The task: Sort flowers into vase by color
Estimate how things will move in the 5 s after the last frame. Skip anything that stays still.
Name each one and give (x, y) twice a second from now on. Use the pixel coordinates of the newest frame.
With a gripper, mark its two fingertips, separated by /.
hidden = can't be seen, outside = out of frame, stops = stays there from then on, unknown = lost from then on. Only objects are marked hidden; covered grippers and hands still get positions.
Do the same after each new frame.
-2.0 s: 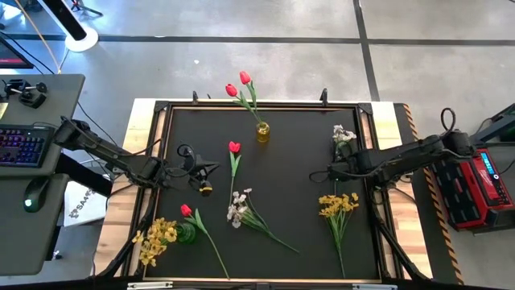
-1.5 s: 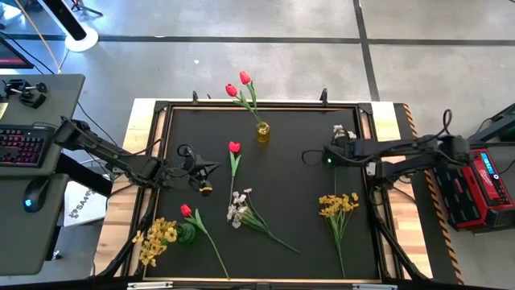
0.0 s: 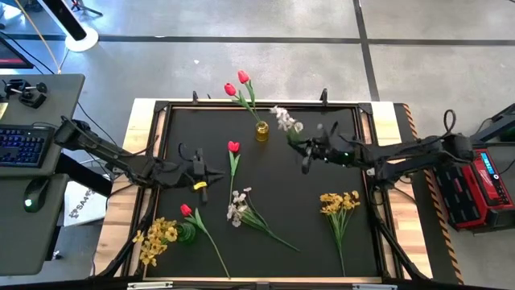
white flower bunch: (291, 134) (282, 145) (273, 156) (263, 168) (258, 169) (248, 178) (216, 184) (179, 190) (168, 194) (173, 197) (179, 203)
left gripper: (225, 176)/(225, 172) (240, 181)/(238, 172) (255, 186)/(251, 171) (270, 190)/(264, 171) (269, 184)/(268, 178) (251, 182)/(251, 179) (216, 188)/(216, 185) (178, 196)/(179, 193) (167, 204)/(168, 201) (171, 210)/(173, 206) (174, 213)/(175, 210)
right gripper: (288, 144)/(289, 142) (279, 155)/(279, 153) (270, 166)/(270, 164) (261, 177)/(261, 175) (260, 182)/(260, 172) (271, 186)/(270, 170) (276, 189)/(274, 172) (278, 192)/(276, 174) stops

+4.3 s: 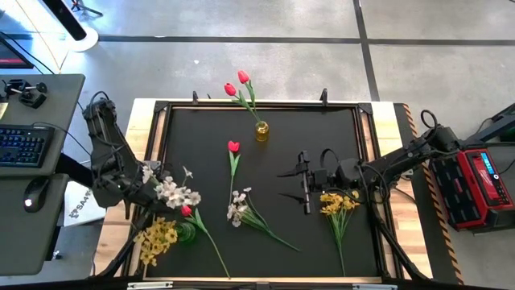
white flower bunch: (171, 196) (175, 200) (184, 207) (176, 220) (174, 212) (179, 206) stops
left gripper: (170, 209)/(171, 205) (174, 211)/(175, 208) (174, 217)/(175, 213) (163, 225)/(165, 222) (161, 220)/(163, 218) (160, 219)/(166, 211) (157, 208)/(166, 192) (160, 172)/(163, 157) (169, 150)/(166, 137) (189, 150)/(185, 139) (209, 152)/(204, 143)

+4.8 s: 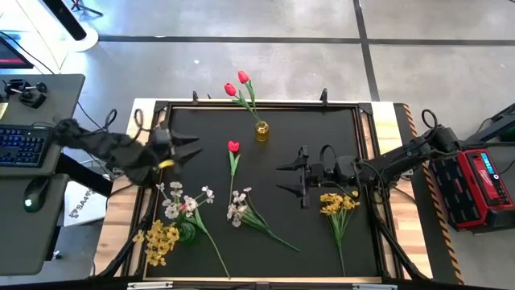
red tulip: (233, 168) (233, 168) (233, 168) (233, 168) (233, 169) (235, 168) (245, 164) (257, 163) (257, 122) (257, 107) (258, 102)
left gripper: (203, 149)/(200, 139) (217, 156)/(210, 150) (232, 163)/(220, 161) (240, 171)/(226, 171) (237, 178)/(227, 177) (233, 177)/(230, 176) (242, 169)/(241, 167) (257, 168)/(257, 165) (263, 126)/(262, 122) (263, 111)/(261, 109) (263, 107)/(261, 104)
right gripper: (276, 185)/(275, 168) (276, 188)/(275, 171) (276, 191)/(275, 174) (276, 193)/(275, 176) (276, 194)/(274, 178) (276, 195)/(275, 179) (281, 197)/(281, 180) (303, 186)/(309, 172) (306, 180)/(313, 168) stops

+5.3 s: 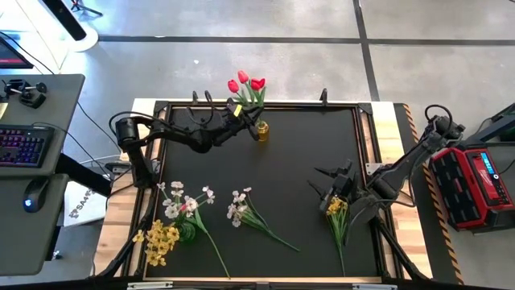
red tulip: (259, 103) (253, 109) (248, 114) (244, 117) stops
left gripper: (264, 109)/(261, 106) (257, 110)/(250, 103) (250, 110)/(240, 100) (239, 109)/(233, 99) (234, 117)/(226, 104) (238, 145)/(234, 130) (242, 172)/(242, 155) (229, 194)/(232, 176) (205, 203)/(209, 182) (201, 193)/(206, 169) (201, 193)/(207, 169)
right gripper: (307, 180)/(314, 168) (307, 180)/(314, 168) (307, 180)/(314, 168) (307, 180)/(314, 168) (307, 180)/(314, 168) (307, 180)/(314, 167) (307, 180)/(313, 167) (292, 192)/(295, 178) (258, 217)/(259, 202) (228, 238)/(229, 222) (215, 253)/(214, 241)

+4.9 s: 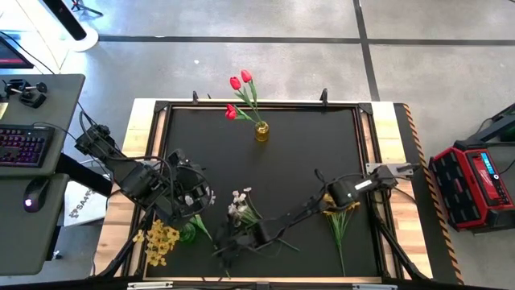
red tulip: (204, 230) (208, 230) (217, 224) (244, 198) (274, 178) (292, 168) (292, 171) (291, 171) (291, 170) (287, 156) (277, 123)
left gripper: (201, 193)/(207, 169) (201, 193)/(208, 169) (202, 195)/(206, 172) (199, 199)/(203, 178) (199, 187)/(202, 167) (201, 165)/(202, 147) (207, 148)/(204, 133) (211, 154)/(206, 142) (210, 165)/(207, 152) (206, 175)/(205, 161) (199, 182)/(200, 167)
right gripper: (214, 255)/(213, 239) (216, 247)/(215, 244) (226, 230)/(226, 227) (256, 210)/(258, 208) (283, 189)/(286, 187) (297, 175)/(299, 173) (293, 174)/(295, 172) (290, 174)/(293, 171) (289, 171)/(292, 168) (285, 156)/(287, 154) (276, 125)/(277, 122)

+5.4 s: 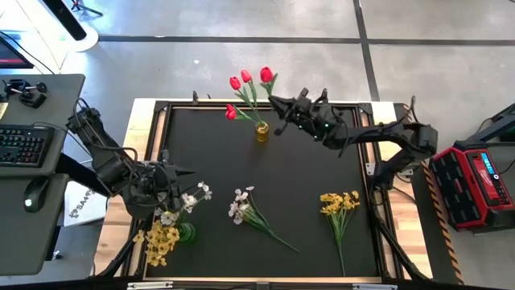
red tulip: (269, 96) (267, 95) (259, 106) (255, 109) (251, 109) stops
left gripper: (194, 188)/(196, 172) (195, 188)/(196, 173) (195, 188)/(196, 173) (195, 188)/(197, 172) (195, 188)/(197, 172) (196, 188)/(198, 172) (200, 184)/(200, 168) (179, 193)/(183, 176) (176, 183)/(179, 163) (177, 210)/(176, 188) (185, 211)/(182, 193)
right gripper: (268, 99)/(270, 97) (266, 97)/(268, 95) (260, 108)/(262, 105) (262, 117)/(264, 110) (265, 123)/(267, 112) (269, 138)/(271, 123) (272, 182)/(274, 167) (268, 198)/(270, 183) (258, 228)/(262, 212) (258, 230)/(262, 217) (262, 224)/(263, 221)

